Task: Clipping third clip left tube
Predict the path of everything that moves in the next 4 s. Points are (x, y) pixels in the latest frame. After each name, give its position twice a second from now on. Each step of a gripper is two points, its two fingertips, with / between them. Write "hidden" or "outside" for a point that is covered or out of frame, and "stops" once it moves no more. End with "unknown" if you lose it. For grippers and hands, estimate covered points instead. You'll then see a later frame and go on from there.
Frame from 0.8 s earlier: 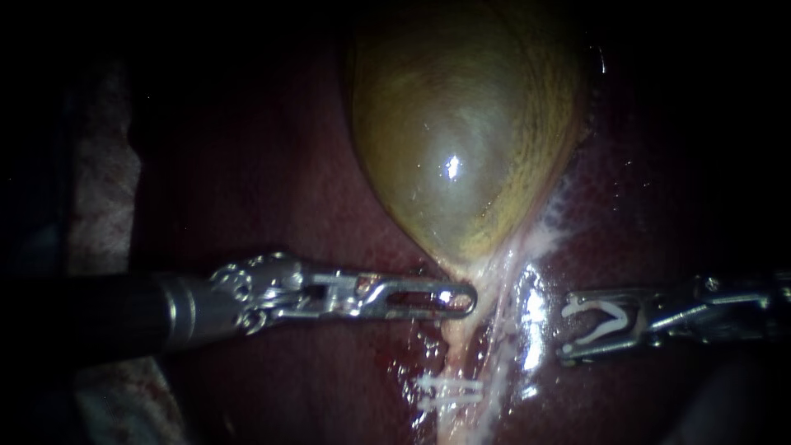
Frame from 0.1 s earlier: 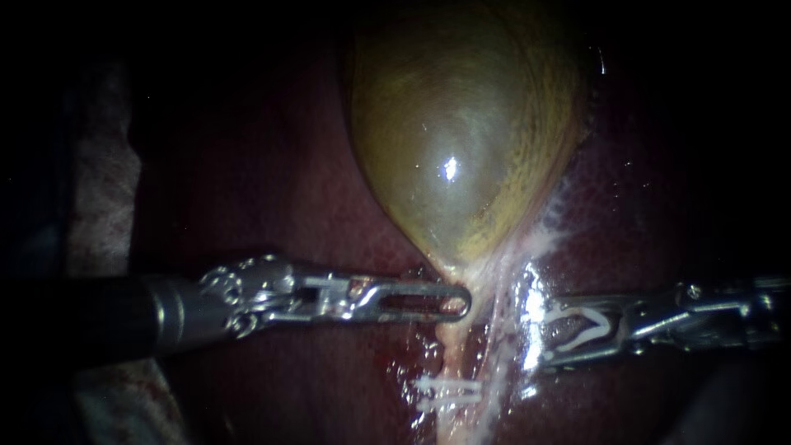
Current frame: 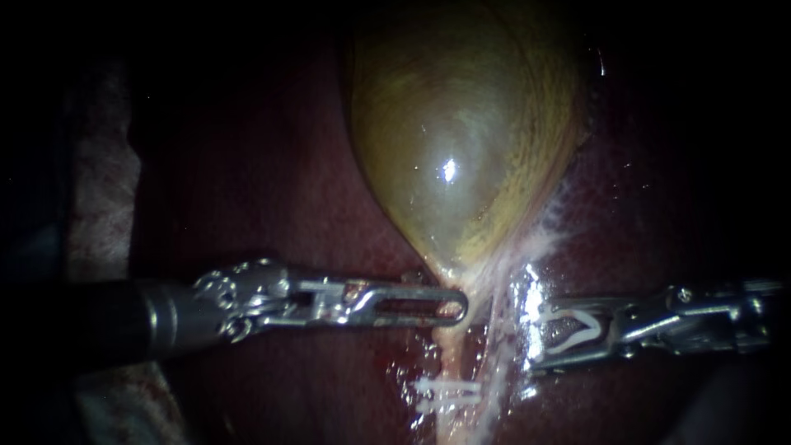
white surgical clip: (570, 331) (534, 340) (501, 347) (481, 350) (465, 353) (449, 356) (433, 359) (427, 354) (424, 348)
pale cystic duct tube: (451, 356) (445, 357) (440, 357) (438, 357) stops
left gripper: (466, 304)/(465, 309) (456, 306)/(455, 311) (449, 308)/(447, 313) stops
right gripper: (538, 307)/(530, 370) (505, 314)/(492, 373) (475, 321)/(458, 376) (459, 324)/(442, 376) (444, 329)/(426, 377) (429, 333)/(411, 379) (415, 338)/(395, 382) (405, 338)/(390, 370) (397, 338)/(389, 356)

